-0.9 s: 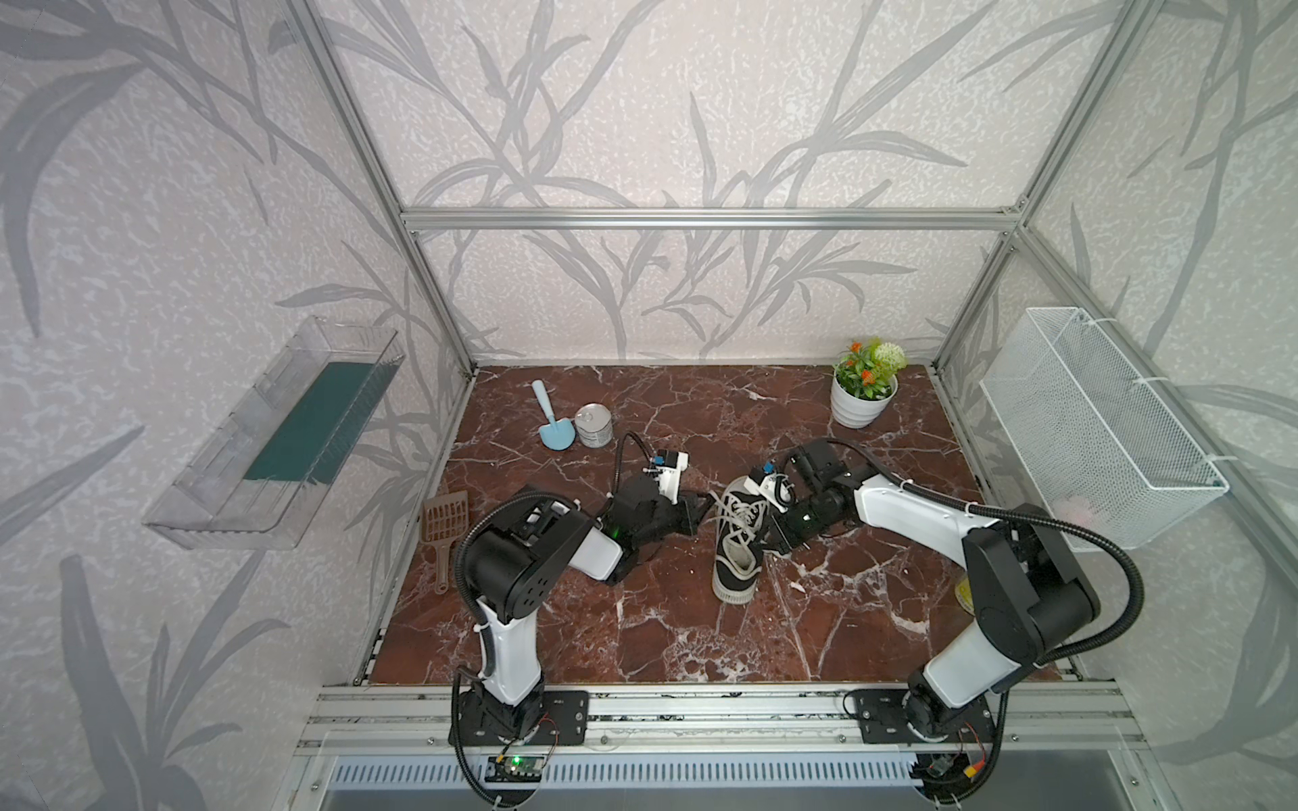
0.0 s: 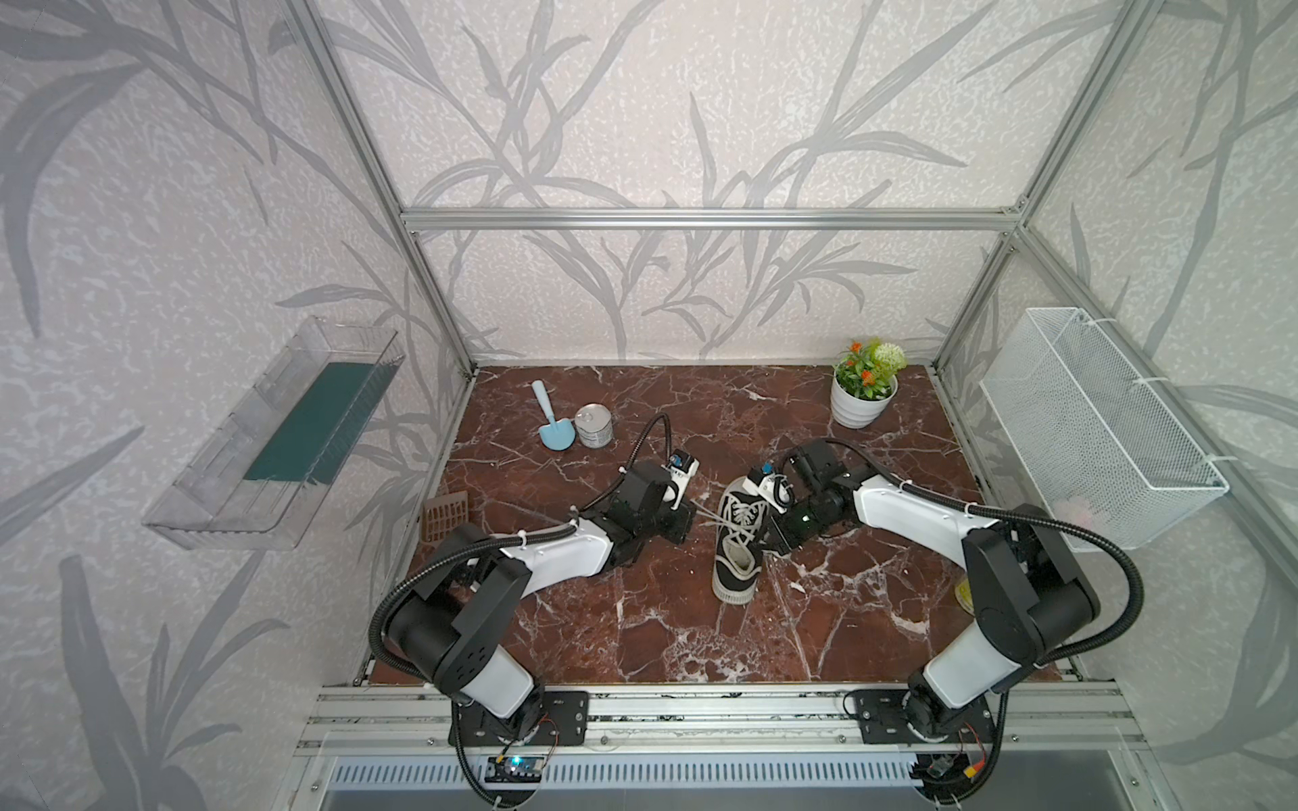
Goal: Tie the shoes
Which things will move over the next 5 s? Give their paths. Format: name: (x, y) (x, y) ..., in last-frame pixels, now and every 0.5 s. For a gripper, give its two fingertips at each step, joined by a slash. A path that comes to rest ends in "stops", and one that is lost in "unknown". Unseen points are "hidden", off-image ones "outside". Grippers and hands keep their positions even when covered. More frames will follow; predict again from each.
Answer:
left gripper: (694, 507)/(694, 513) (696, 506)/(696, 512) (689, 509)/(689, 515) (686, 524)/(688, 531) (672, 521)/(683, 523) (607, 499)/(640, 493) (517, 474)/(578, 464) (495, 481)/(564, 469) (501, 491)/(569, 484) (491, 493)/(560, 474) (491, 493)/(560, 474)
right gripper: (759, 543)/(756, 535) (758, 544)/(755, 536) (758, 545)/(754, 537) (769, 539)/(767, 532) (779, 545)/(772, 534) (805, 527)/(818, 515) (842, 489)/(894, 483) (833, 486)/(892, 480) stops

